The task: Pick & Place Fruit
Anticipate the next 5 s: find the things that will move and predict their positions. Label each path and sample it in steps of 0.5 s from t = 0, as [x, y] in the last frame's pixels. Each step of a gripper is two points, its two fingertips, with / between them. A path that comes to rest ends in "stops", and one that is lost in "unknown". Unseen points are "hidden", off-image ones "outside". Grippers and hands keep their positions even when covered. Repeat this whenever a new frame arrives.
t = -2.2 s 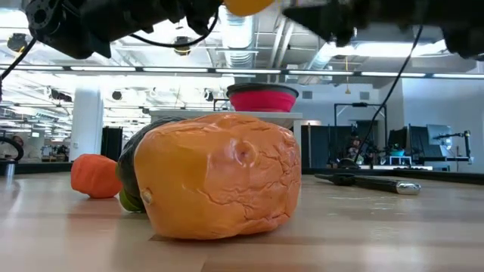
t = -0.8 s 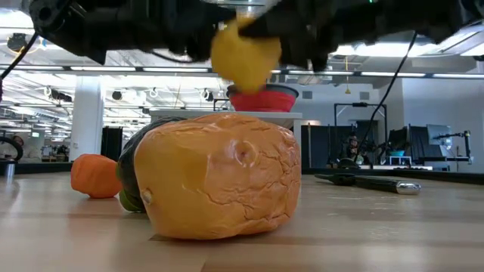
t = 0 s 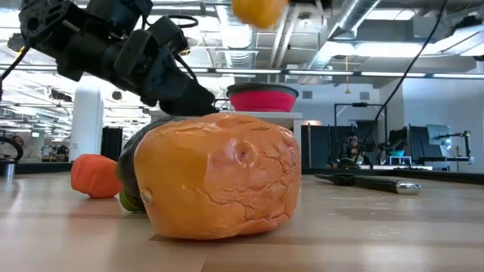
yellow fruit: [259, 6] [258, 60] [262, 88] hidden hidden hidden hidden hidden hidden hidden hidden
robot's left gripper: [219, 114]/[214, 102] [221, 109]/[217, 97] [222, 105]/[218, 94] [223, 104]/[219, 92] [223, 103]/[218, 91] [220, 101]/[217, 89] [182, 106]/[179, 92] [173, 148]/[176, 144] [191, 158]/[193, 157] [196, 157]/[199, 152] [201, 157]/[202, 154]
robot's right gripper: outside/[266, 2] [250, 54]/[262, 56] [251, 86]/[263, 88] [251, 88]/[267, 90] [250, 78]/[264, 80] [239, 24]/[248, 28] [231, 91]/[243, 101] [211, 154]/[223, 159] [204, 165]/[212, 171] [202, 163]/[211, 170] [215, 163]/[225, 166]

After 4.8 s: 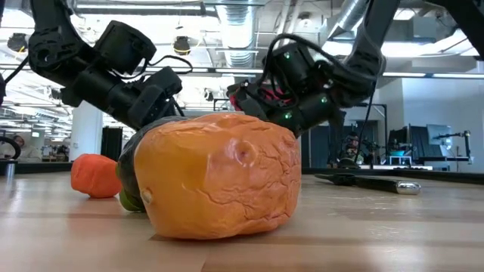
round red fruit: hidden hidden hidden [204, 68] [197, 66] [205, 70] [213, 64] [213, 61] [230, 74] [274, 107] hidden
robot's left gripper: [202, 152]/[204, 147] [208, 174]/[209, 173] [220, 153]/[221, 147] [223, 79]/[217, 48] [222, 76]/[217, 52] [226, 83]/[224, 62] [229, 70]/[231, 50] [230, 68]/[231, 47] [230, 66]/[231, 43] [226, 91]/[228, 67] [218, 111]/[221, 91]
robot's right gripper: [202, 159]/[210, 166] [228, 155]/[238, 155] [252, 164]/[263, 155] [225, 100]/[235, 83] [210, 83]/[219, 67] [212, 88]/[229, 83] [203, 62]/[221, 63] [197, 59]/[215, 59] [201, 75]/[211, 75] [262, 114]/[267, 112] [268, 59]/[276, 59]

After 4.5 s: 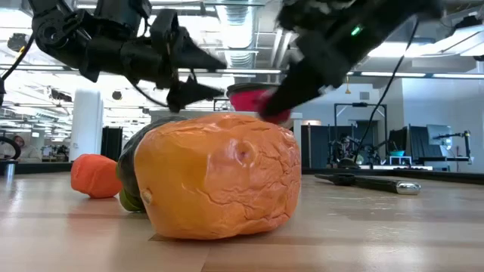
robot's left gripper: [226, 91]/[228, 67] [218, 111]/[221, 91] [217, 111]/[222, 92] [217, 111]/[222, 92] [217, 111]/[222, 92] [217, 111]/[222, 92] [216, 105]/[215, 87] [198, 111]/[177, 99] [195, 163]/[175, 166] [195, 165]/[181, 166] [216, 52]/[213, 38]
robot's right gripper: [262, 114]/[267, 112] [268, 59]/[276, 59] [271, 79]/[279, 81] [273, 89]/[282, 91] [271, 88]/[281, 91] [276, 54]/[285, 59] [269, 29]/[267, 44] [225, 63]/[233, 76] [218, 62]/[226, 76] [218, 62]/[226, 77] [225, 49]/[232, 69]

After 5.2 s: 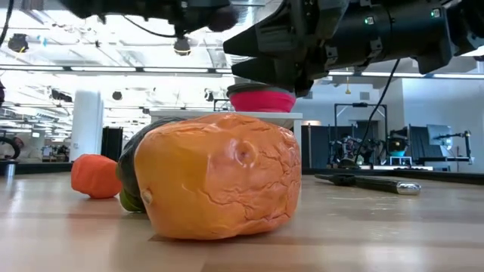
red-orange fruit: [97, 176] [97, 176] [97, 176] [97, 176] [97, 176] [97, 176] [97, 176] [97, 176] [134, 132] hidden hidden
robot's left gripper: [224, 17]/[228, 5] [241, 64]/[249, 60] [241, 77]/[251, 73] [239, 77]/[250, 74] [232, 43]/[236, 34] [136, 111]/[109, 98] [119, 162]/[71, 152] [130, 190]/[77, 183] [139, 177]/[119, 173] [242, 54]/[244, 51] [246, 65]/[254, 65]
robot's right gripper: [225, 50]/[232, 71] [225, 81]/[235, 93] [221, 84]/[230, 96] [221, 83]/[230, 95] [223, 78]/[231, 92] [220, 71]/[229, 89] [214, 51]/[222, 74] [215, 50]/[223, 75] [215, 53]/[224, 78] [215, 85]/[225, 97] [215, 97]/[223, 107]

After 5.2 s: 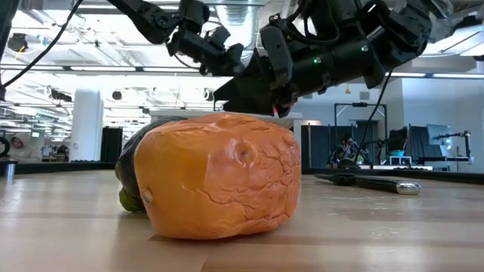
dark mangosteen with green cap: [161, 164] [161, 164] [161, 164] [161, 164] [161, 164] [161, 164] [161, 164] hidden hidden [253, 115] hidden
wrinkled orange fruit: [218, 176] [218, 176] [218, 176] [218, 176] [218, 176] [218, 176] [218, 176] [220, 176] [224, 176] [228, 175] [228, 175]
robot's left gripper: [239, 74]/[246, 72] [241, 86]/[249, 82] [241, 71]/[248, 66] [206, 49]/[197, 37] [149, 85]/[129, 64] [130, 85]/[103, 61] [137, 105]/[116, 88] [137, 103]/[117, 85] [139, 103]/[121, 85] [140, 102]/[122, 84] [150, 67]/[132, 43]
robot's right gripper: [215, 97]/[223, 108] [214, 94]/[223, 105] [214, 92]/[222, 105] [213, 87]/[221, 101] [215, 34]/[219, 69] [189, 13]/[203, 55] [140, 81]/[175, 134] [151, 133]/[184, 170] [192, 150]/[206, 174] [252, 111]/[250, 107] [230, 40]/[242, 61]

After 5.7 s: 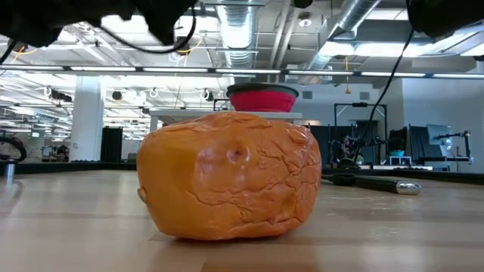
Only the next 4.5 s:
dark mangosteen with green cap: hidden hidden hidden hidden hidden [216, 5] [216, 7] [233, 38] [260, 89] [265, 82]
robot's left gripper: outside outside outside outside outside [224, 13]/outside [224, 16]/outside [223, 18]/outside [228, 48]/[219, 18] [219, 87]/[211, 64]
robot's right gripper: outside outside outside outside outside outside outside/[231, 15] outside/[222, 9] [226, 33]/[239, 55] [243, 66]/[256, 81]

